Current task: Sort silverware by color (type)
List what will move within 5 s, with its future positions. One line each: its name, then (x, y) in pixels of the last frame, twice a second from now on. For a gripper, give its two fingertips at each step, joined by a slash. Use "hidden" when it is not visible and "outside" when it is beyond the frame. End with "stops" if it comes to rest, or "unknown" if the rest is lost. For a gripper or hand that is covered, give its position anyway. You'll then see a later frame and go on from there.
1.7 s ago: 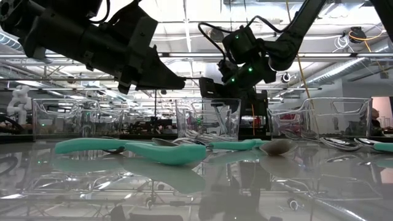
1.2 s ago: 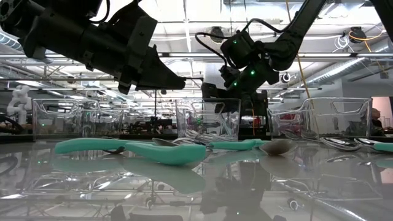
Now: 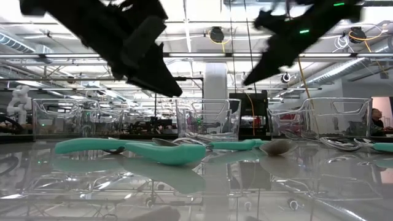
teal-handled spoon: (126, 145) (126, 145) (129, 145) (133, 145) (137, 145) hidden hidden hidden hidden hidden (274, 5)
robot's left gripper: (175, 95)/(181, 94) (155, 105)/(161, 102) (143, 145)/(150, 151) (150, 133)/(156, 139) (155, 154)/(160, 157) (176, 127)/(178, 128) outside outside outside outside outside
robot's right gripper: (242, 84)/(245, 83) (302, 86)/(289, 87) (303, 77)/(288, 79) (303, 78)/(288, 79) (303, 78)/(288, 79) (303, 80)/(288, 81) (280, 52)/(266, 60) outside outside outside (264, 17)/(265, 20)

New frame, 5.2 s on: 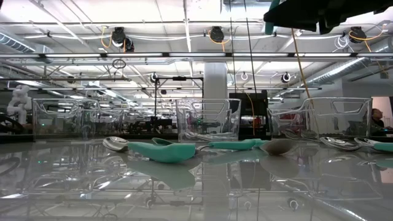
teal-handled spoon: (274, 5) (275, 5) (275, 6) (279, 9) (295, 14) (306, 118) (309, 145) (309, 145) (311, 145) (305, 145) (298, 105)
teal-handled spoon: (152, 150) (152, 150) (152, 150) (152, 150) (152, 150) (152, 150) (152, 150) (152, 150) (152, 150) (122, 151) (114, 152)
teal-handled spoon: (203, 146) (203, 146) (203, 146) (203, 146) (203, 146) (203, 146) (203, 146) (202, 147) (204, 147) (196, 149) (194, 149)
robot's left gripper: outside outside outside (274, 0)/outside (279, 1)/(280, 1) (275, 9)/(275, 9) (246, 27)/(246, 27) (244, 23)/(244, 23) (244, 23)/(244, 23) (252, 17)/(252, 17) (243, 38)/(243, 38)
robot's right gripper: (265, 20)/(266, 23) (265, 20)/(266, 22) (265, 23)/(267, 24) (265, 24)/(267, 25) (266, 29)/(269, 29) (269, 44)/(271, 42) (284, 51)/(282, 53) (302, 131)/(296, 131) (303, 146)/(297, 145) (299, 162)/(297, 161) (287, 98)/(285, 99)

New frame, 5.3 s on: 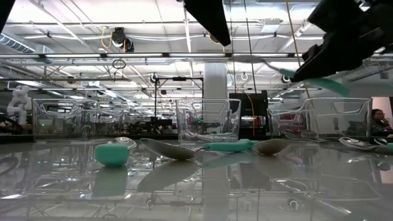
teal-handled spoon: (294, 75) (319, 27) (331, 2) (328, 2) (326, 2) (327, 2) (312, 7) (257, 16) (203, 25) (148, 31) (114, 50)
robot's left gripper: (227, 44)/(227, 44) (292, 59)/(292, 59) (307, 3)/outside (304, 8)/outside outside outside (310, 19)/(313, 16) (274, 32)/(276, 30) (192, 46)/(194, 45) (129, 52)/(130, 52) (97, 60)/(99, 60)
robot's right gripper: (293, 79)/(290, 80) outside outside outside outside outside outside outside (297, 4)/(290, 12) (298, 7)/(291, 15) (303, 4)/(294, 12)

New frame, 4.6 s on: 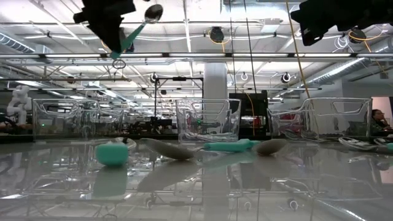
teal-handled spoon: (138, 32) (109, 54) (93, 91) (83, 120) (67, 134) (64, 136) stops
robot's left gripper: (118, 53)/(119, 53) (90, 69)/(92, 69) (72, 104)/(73, 105) (68, 110)/(73, 111) (73, 112)/(78, 113) (107, 91)/(112, 91) (132, 69)/(138, 61) (111, 95)/(121, 91) (129, 114)/(142, 115) (107, 115)/(120, 118) (101, 126)/(114, 130)
robot's right gripper: (300, 5)/(292, 13) (305, 2)/(296, 10) (305, 5)/(296, 13) (305, 6)/(296, 14) (306, 6)/(296, 14) (302, 16)/(293, 23) (298, 15)/(290, 20) (298, 17)/(291, 23) stops

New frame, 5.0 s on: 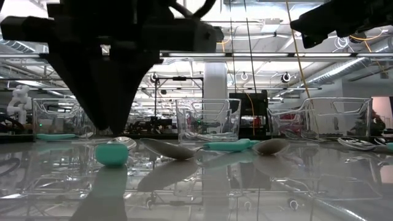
teal-handled spoon: (114, 152) (114, 152) (110, 153) (104, 154) (114, 132) (186, 74) (188, 44) (133, 61) (110, 61) (99, 72) (92, 92)
robot's left gripper: (102, 125)/(115, 128) (77, 126)/(122, 136) (93, 133)/(138, 139) (108, 153)/(125, 157) (124, 140)/(128, 143) (195, 74)/(198, 75) (199, 42)/(201, 43) (135, 62)/(136, 63) (114, 61)/(115, 61) (104, 71)/(106, 72) (95, 91)/(97, 91)
robot's right gripper: (299, 18)/(291, 24) (299, 18)/(291, 24) (299, 17)/(291, 23) (299, 17)/(291, 23) (299, 18)/(291, 23) (300, 24)/(293, 30) (301, 28)/(294, 34) (307, 37)/(298, 42) (305, 33)/(297, 39) (298, 4)/(290, 9) outside/(289, 4)

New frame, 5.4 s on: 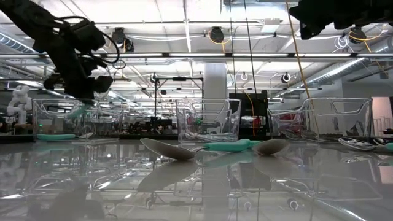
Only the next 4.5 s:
teal-handled spoon: (64, 136) (62, 136) (63, 136) (70, 136) (75, 136) stops
teal-handled spoon: (86, 106) (84, 126) (82, 131) (83, 134) stops
teal-handled spoon: (265, 146) (265, 146) (265, 146) (265, 146) (265, 146) (265, 146) (265, 146) (262, 146) (256, 146) (249, 147)
robot's left gripper: (91, 104)/(93, 104) (90, 123)/(93, 124) (87, 126)/(93, 127) (97, 114)/(106, 116) (116, 92)/(122, 95) (124, 83)/(131, 84) (140, 94)/(147, 95) (146, 90)/(153, 90) stops
robot's right gripper: (298, 3)/(290, 10) (299, 10)/(291, 16) (299, 10)/(291, 16) (299, 11)/(292, 17) (291, 43)/(286, 47) (288, 74)/(283, 77) (276, 82)/(266, 84) (272, 98)/(257, 97) (256, 135)/(239, 130) (257, 153)/(240, 150)

